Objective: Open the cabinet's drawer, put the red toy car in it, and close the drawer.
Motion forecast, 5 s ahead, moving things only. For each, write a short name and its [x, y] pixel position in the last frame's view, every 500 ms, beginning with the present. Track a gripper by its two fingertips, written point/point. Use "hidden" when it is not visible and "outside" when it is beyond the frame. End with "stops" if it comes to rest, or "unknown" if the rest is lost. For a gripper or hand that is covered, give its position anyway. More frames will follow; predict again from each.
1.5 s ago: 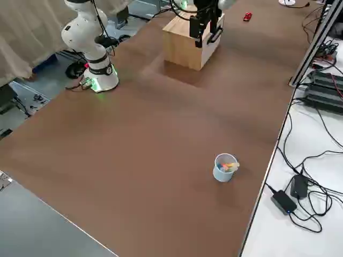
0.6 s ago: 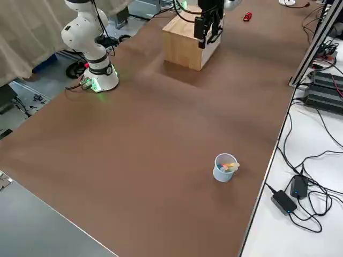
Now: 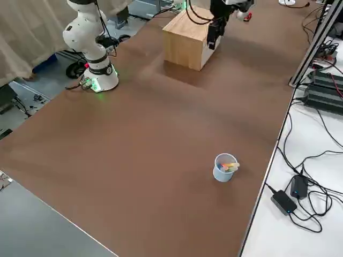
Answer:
robot's left gripper: outside outside [236, 2]/[236, 2] [226, 10]/[227, 10] [224, 13]/[224, 13] [223, 13]/[223, 13] [224, 13]/[224, 13] [226, 12]/[226, 12] [226, 11]/[226, 11] [224, 11]/[224, 11] [223, 12]/[223, 12]
robot's right gripper: [213, 48]/[221, 35] [221, 46]/[228, 31] [224, 48]/[227, 32] [224, 46]/[223, 29] [221, 44]/[223, 28] [218, 46]/[221, 31] [215, 49]/[218, 34] [214, 47]/[215, 32] [212, 45]/[214, 31] stops

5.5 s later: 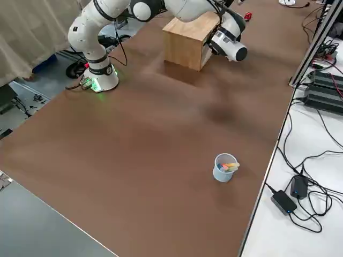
wooden drawer with black handle: [199, 32] [199, 32] [199, 32] [199, 32] [201, 32] [207, 34] [212, 36] [215, 36] stops
robot's right gripper: [211, 44]/[213, 31] [212, 44]/[214, 34] [213, 43]/[214, 36] [213, 41]/[214, 36] [214, 41]/[215, 36] [222, 43]/[223, 38] [226, 44]/[227, 40] [230, 45]/[231, 41] [230, 46]/[231, 41] [231, 46]/[232, 41] [232, 49]/[234, 39]

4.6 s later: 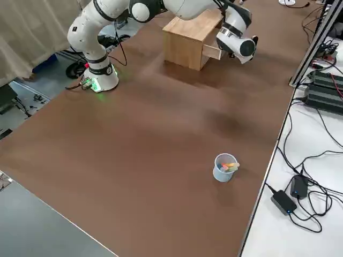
red toy car: hidden hidden hidden hidden hidden hidden hidden hidden hidden [260, 8] [253, 10]
robot's left gripper: [224, 12]/[224, 12] [225, 12]/[225, 12] [244, 2]/[244, 2] outside outside outside [258, 9]/[248, 6] [255, 15]/[246, 11] [253, 15]/[248, 13] [261, 10]/[256, 9] [262, 7]/[256, 6]
robot's right gripper: [231, 47]/[232, 41] [232, 50]/[235, 38] [236, 53]/[240, 37] [237, 63]/[240, 46] [229, 78]/[232, 60] [227, 75]/[230, 58] [220, 64]/[224, 47] [212, 51]/[218, 36] [191, 37]/[200, 22] [184, 34]/[193, 20] [186, 33]/[195, 19]

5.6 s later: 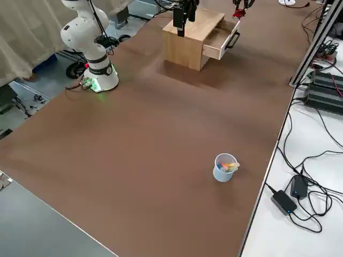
red toy car: [239, 13] [232, 21] [224, 29] hidden hidden hidden [222, 37] [222, 37] [222, 37] [220, 36] [217, 35]
robot's left gripper: [244, 12]/[238, 10] [230, 21]/[225, 18] [226, 28]/[220, 25] [227, 31]/[221, 27] [232, 25]/[221, 19] outside outside outside outside outside outside
robot's right gripper: [182, 35]/[192, 22] [185, 37]/[194, 23] [202, 49]/[208, 34] [206, 50]/[211, 35] [222, 48]/[226, 32] [232, 48]/[237, 32] [236, 49]/[239, 43] [232, 47]/[234, 43] [229, 45]/[230, 42] [226, 45]/[228, 41] [222, 43]/[224, 40]

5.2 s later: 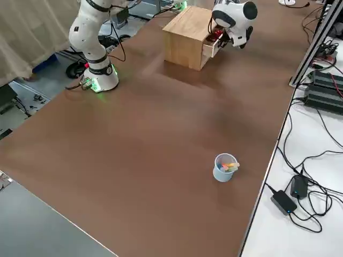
wooden drawer with black handle: [210, 35] [205, 33] [200, 32] stops
robot's right gripper: [220, 42]/[222, 39] [217, 41]/[218, 38] [210, 39]/[212, 35] [209, 38]/[211, 35] [213, 40]/[216, 34] [224, 53]/[229, 41] [227, 72]/[234, 58] [223, 71]/[232, 56] [218, 56]/[230, 41] [198, 37]/[211, 22] [188, 38]/[202, 24]

